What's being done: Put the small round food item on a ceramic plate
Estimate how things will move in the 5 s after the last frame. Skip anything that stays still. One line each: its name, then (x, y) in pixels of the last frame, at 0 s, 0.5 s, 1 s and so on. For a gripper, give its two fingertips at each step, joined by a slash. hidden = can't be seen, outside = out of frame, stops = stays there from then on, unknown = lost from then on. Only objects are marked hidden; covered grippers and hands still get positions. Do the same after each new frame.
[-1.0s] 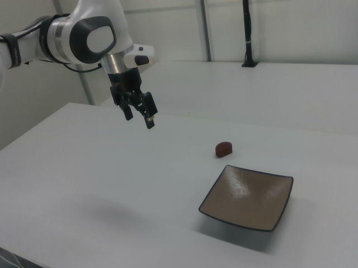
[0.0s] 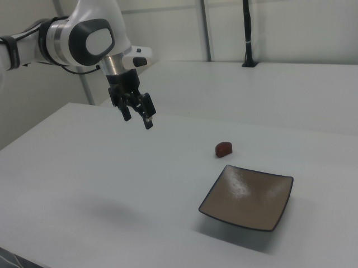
small reddish-brown round food item: (224, 150) (224, 150) (224, 150) (224, 150) (225, 150) (225, 150) (224, 150) (219, 149) (214, 147) (218, 161) (232, 189)
gripper: (149, 128)/(130, 120) (160, 124)/(143, 114) (177, 122)/(163, 110) (209, 133)/(196, 122) (225, 149)/(213, 138) (233, 159)/(221, 149) (232, 154)/(228, 151) (234, 138)/(229, 135) (216, 139)/(209, 138) (230, 158)/(218, 157) (241, 158)/(215, 155)

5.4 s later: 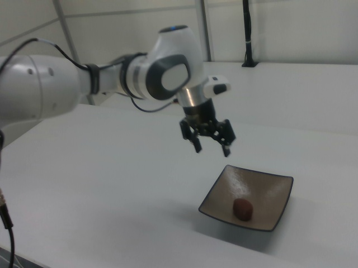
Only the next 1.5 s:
gripper: (227, 155)/(201, 152) (164, 130)/(142, 123) (131, 126)/(110, 121) (131, 129)/(108, 125)

